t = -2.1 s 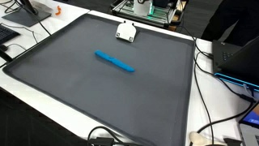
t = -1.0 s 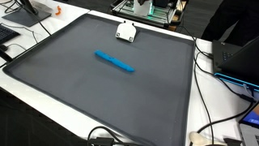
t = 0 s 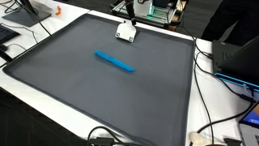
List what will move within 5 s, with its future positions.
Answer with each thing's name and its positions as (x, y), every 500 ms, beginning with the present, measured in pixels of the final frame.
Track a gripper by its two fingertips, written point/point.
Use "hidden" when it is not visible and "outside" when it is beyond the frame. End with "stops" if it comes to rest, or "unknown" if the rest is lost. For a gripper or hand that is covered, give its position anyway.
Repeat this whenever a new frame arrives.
white dough cutter: (126, 32) (125, 32) (125, 32) (125, 32) (123, 31) (123, 30) (125, 23) (133, 10) (138, 10) (142, 11) (145, 14)
gripper: (133, 20)/(135, 25) (129, 25)/(129, 30) (128, 28)/(127, 32) (128, 31)/(127, 33) (126, 32)/(126, 32) (125, 31)/(125, 32) (127, 25)/(127, 25) (135, 11)/(136, 11) (148, 2)/(149, 3) (148, 11)/(149, 12) (148, 12)/(149, 12)

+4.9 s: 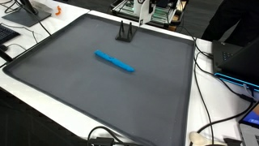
white dough cutter: (146, 11) (143, 21) (139, 31) (136, 41) (132, 53) (128, 61) (126, 64) (125, 67) stops
gripper: (148, 12)/(149, 12) (148, 12)/(149, 12) (144, 20)/(144, 21) (136, 39)/(137, 39) (133, 50)/(133, 50) (129, 56)/(130, 57) (128, 60)/(129, 60) (128, 62)/(128, 63) stops

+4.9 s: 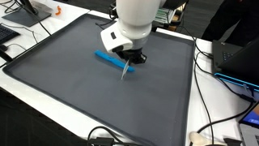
white dough cutter: (126, 68) (126, 67) (127, 65) (128, 62) (128, 57) (128, 51) (125, 44) (122, 45) (122, 50) (122, 55) (122, 57)
gripper: (128, 63)/(129, 64) (128, 61)/(129, 61) (129, 60)/(129, 60) (129, 57)/(130, 57) (130, 52)/(131, 52) (129, 47)/(130, 47) (127, 40)/(128, 40) (123, 40)/(124, 40) (122, 47)/(123, 47) (123, 51)/(124, 51) (123, 52)/(124, 52)

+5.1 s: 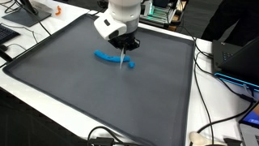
white dough cutter: (122, 57) (122, 58) (123, 59) (123, 58) (124, 55) (125, 51) (125, 46) (122, 42) (119, 43) (118, 49) (117, 52)
gripper: (123, 52)/(124, 52) (123, 53)/(123, 53) (123, 54)/(124, 54) (123, 54)/(124, 54) (123, 50)/(124, 50) (125, 45)/(125, 45) (124, 41)/(125, 41) (122, 36)/(123, 36) (119, 37)/(119, 37) (118, 44)/(119, 44) (116, 49)/(117, 49)

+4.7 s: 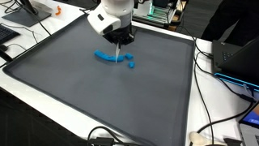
white dough cutter: (117, 52) (116, 53) (116, 55) (115, 57) (115, 57) (115, 57) (116, 54) (118, 50) (116, 46) (113, 43) (109, 46)
gripper: (118, 47)/(119, 47) (115, 50)/(116, 50) (115, 51)/(116, 51) (116, 52)/(116, 52) (116, 52)/(117, 53) (116, 52)/(117, 52) (117, 49)/(117, 49) (118, 44)/(118, 44) (117, 41)/(118, 41) (113, 38)/(114, 38) (110, 42)/(110, 42)

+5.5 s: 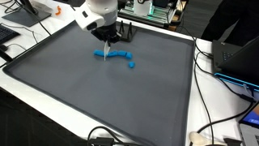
white dough cutter: (107, 49) (106, 52) (106, 52) (107, 53) (107, 52) (109, 48) (111, 44) (112, 40) (112, 35) (119, 28) (123, 23)
gripper: (108, 45)/(108, 45) (107, 47)/(108, 47) (108, 48)/(109, 48) (108, 48)/(109, 48) (108, 48)/(109, 48) (110, 43)/(111, 43) (111, 39)/(112, 39) (112, 35)/(113, 35) (112, 30)/(113, 30) (122, 24)/(122, 25) (128, 20)/(128, 20)

